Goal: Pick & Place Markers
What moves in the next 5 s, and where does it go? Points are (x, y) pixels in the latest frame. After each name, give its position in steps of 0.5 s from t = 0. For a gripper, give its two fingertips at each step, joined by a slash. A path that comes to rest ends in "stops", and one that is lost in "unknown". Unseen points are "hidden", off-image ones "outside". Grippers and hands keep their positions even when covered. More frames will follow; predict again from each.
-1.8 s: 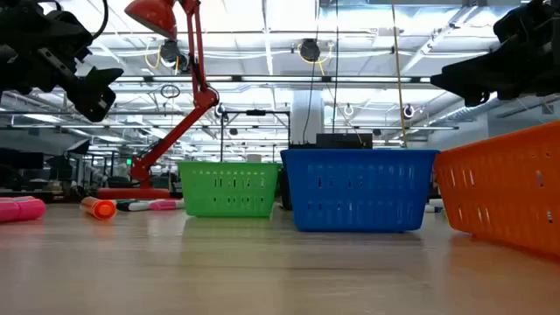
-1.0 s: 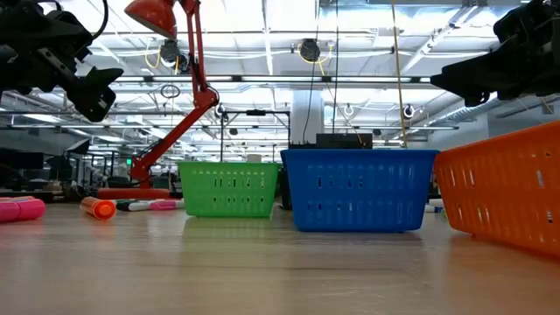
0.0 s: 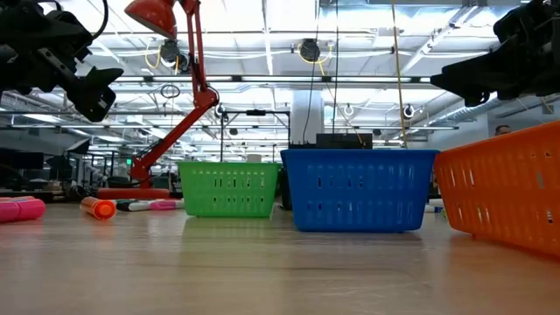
thin blue marker: (439, 208) (439, 208) (439, 208) (439, 208) (439, 208) (439, 208) (439, 208) (439, 208) hidden (443, 98) hidden
robot's right gripper: (438, 99)/(430, 104) (438, 99)/(430, 104) (438, 98)/(430, 104) (440, 84)/(432, 103) (445, 110)/(439, 122) (458, 207)/(454, 204) (453, 221)/(450, 216) (450, 220)/(449, 219) (424, 189)/(424, 189) (425, 98)/(423, 100) (477, 45)/(472, 48)

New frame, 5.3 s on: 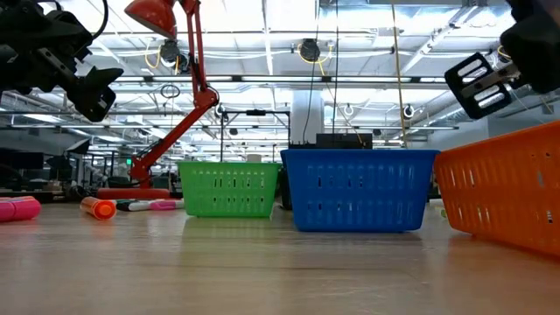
orange plastic basket: (512, 188) (522, 187) (526, 187) (525, 187) (525, 187) (521, 187) (514, 186) stops
robot's right gripper: (532, 49)/(525, 53) outside outside (545, 60)/(521, 68) outside outside (544, 168)/(544, 168) (460, 183)/(455, 182) (448, 187)/(439, 185) (442, 209)/(436, 205) (444, 213)/(443, 213)

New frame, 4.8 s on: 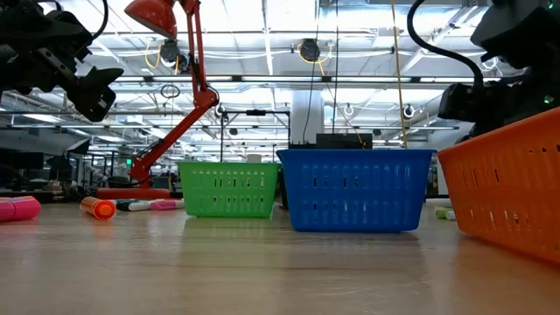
robot's right gripper: (444, 213)/(441, 211) (448, 217)/(447, 216) (436, 207)/(435, 207) (430, 199)/(429, 199) (445, 81)/(442, 83) outside outside outside outside outside outside

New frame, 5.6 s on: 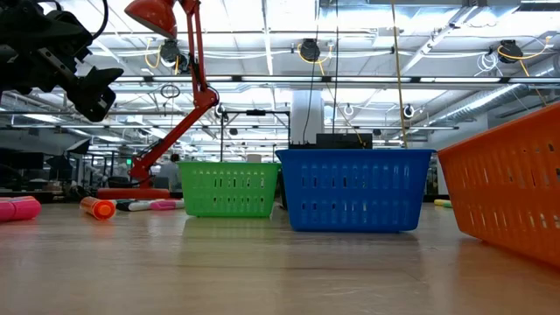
robot's right gripper: outside outside outside outside outside outside/(476, 21) outside outside (393, 117)/(393, 117) (498, 113)/(498, 113) outside

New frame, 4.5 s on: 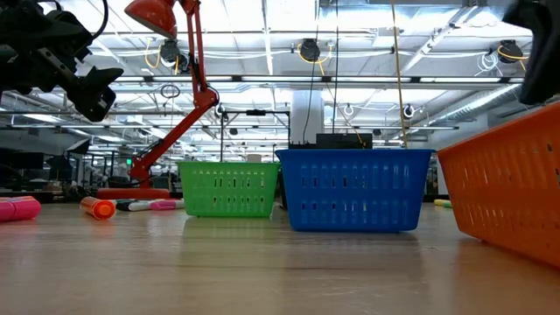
orange plastic basket: (514, 185) (514, 185) (514, 185) (514, 185) (514, 185) (521, 148) (505, 187) stops
blue plastic basket: (355, 189) (355, 189) (355, 189) (355, 189) (355, 189) (352, 189) (344, 188) stops
robot's right gripper: (498, 113)/(498, 113) outside outside outside outside outside outside outside outside outside outside

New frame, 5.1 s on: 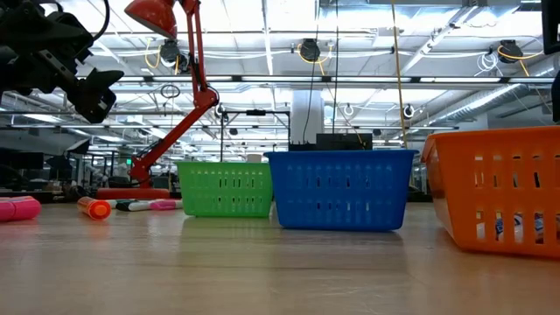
robot's right gripper: outside outside outside outside outside outside outside outside (548, 202)/(548, 202) (446, 137)/(446, 137) outside

